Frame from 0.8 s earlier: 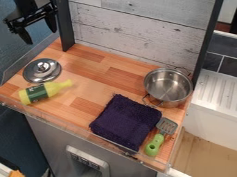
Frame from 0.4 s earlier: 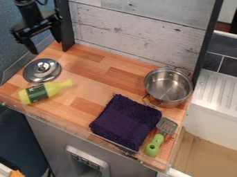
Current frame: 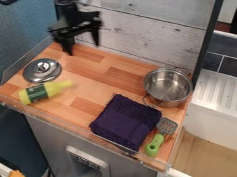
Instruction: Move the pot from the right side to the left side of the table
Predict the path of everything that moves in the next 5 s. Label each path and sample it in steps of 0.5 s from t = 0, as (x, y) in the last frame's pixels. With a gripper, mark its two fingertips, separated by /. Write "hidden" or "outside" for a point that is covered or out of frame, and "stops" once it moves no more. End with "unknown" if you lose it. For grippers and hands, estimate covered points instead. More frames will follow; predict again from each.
steel pot: (168, 88) (168, 88) (166, 88) (163, 88) (160, 88) (155, 88) (139, 83) (109, 56) (82, 47) (72, 55) (70, 58)
black robot gripper: (70, 55)/(97, 46) (121, 70)/(151, 68) (154, 80)/(183, 82) (162, 85)/(183, 87) (170, 91)/(183, 92) (174, 93)/(180, 94) (157, 84)/(163, 85) (122, 52)/(128, 54) (94, 40)/(98, 42) (84, 49)/(90, 51) (81, 54)/(91, 56)

